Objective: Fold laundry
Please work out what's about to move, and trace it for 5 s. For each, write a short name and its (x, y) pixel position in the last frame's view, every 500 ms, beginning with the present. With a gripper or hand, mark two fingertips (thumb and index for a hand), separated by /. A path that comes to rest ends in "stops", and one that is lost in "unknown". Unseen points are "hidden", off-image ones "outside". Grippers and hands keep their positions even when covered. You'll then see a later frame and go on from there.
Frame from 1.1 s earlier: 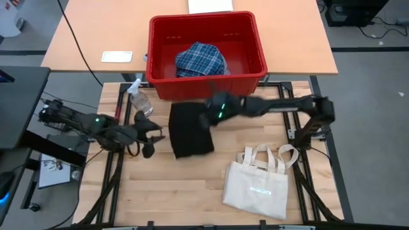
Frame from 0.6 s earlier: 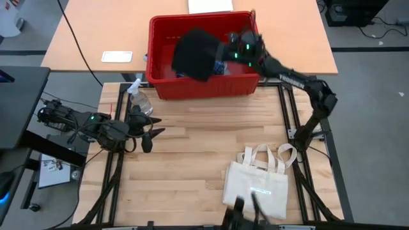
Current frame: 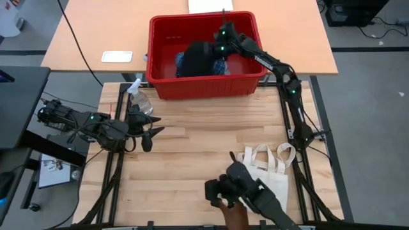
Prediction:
folded black cloth: (197, 61) (197, 61) (197, 61) (196, 62) (197, 66) (196, 68) (197, 71) stops
hand on the right: (219, 201)/(235, 197) (226, 206)/(246, 200) (216, 210)/(232, 205) (207, 197)/(221, 194) (209, 191)/(221, 189) (212, 202)/(226, 182) (221, 208)/(235, 181) outside outside outside outside
robot's left gripper: (161, 119)/(165, 127) (161, 121)/(164, 129) (162, 122)/(165, 130) (162, 122)/(165, 130) (162, 125)/(165, 133) (162, 125)/(165, 133) (162, 125)/(165, 133) (161, 122)/(164, 130) (137, 99)/(140, 106) (134, 100)/(137, 105) (146, 110)/(149, 114)
robot's right gripper: (201, 53)/(203, 53) (204, 54)/(209, 56) (210, 39)/(216, 40) (191, 37)/(198, 33) (197, 47)/(204, 43) (195, 41)/(202, 35) (203, 64)/(209, 57) (210, 34)/(217, 29) (239, 38)/(247, 31) (261, 58)/(268, 53) (258, 87)/(262, 84)

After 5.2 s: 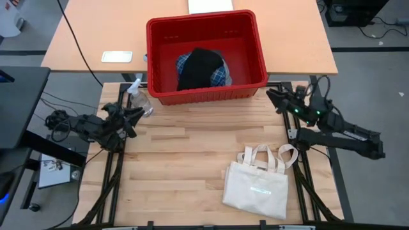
robot's left gripper: (144, 109)/(146, 112) (146, 112)/(146, 113) (154, 121)/(154, 121) (154, 127)/(154, 127) (151, 126)/(151, 126) (150, 125)/(150, 125) (150, 129)/(150, 129) stops
robot's right gripper: (265, 91)/(268, 89) (268, 97)/(269, 96) (263, 101)/(264, 101) (262, 105)/(262, 104) (261, 106)/(262, 106) (259, 110)/(260, 109) stops

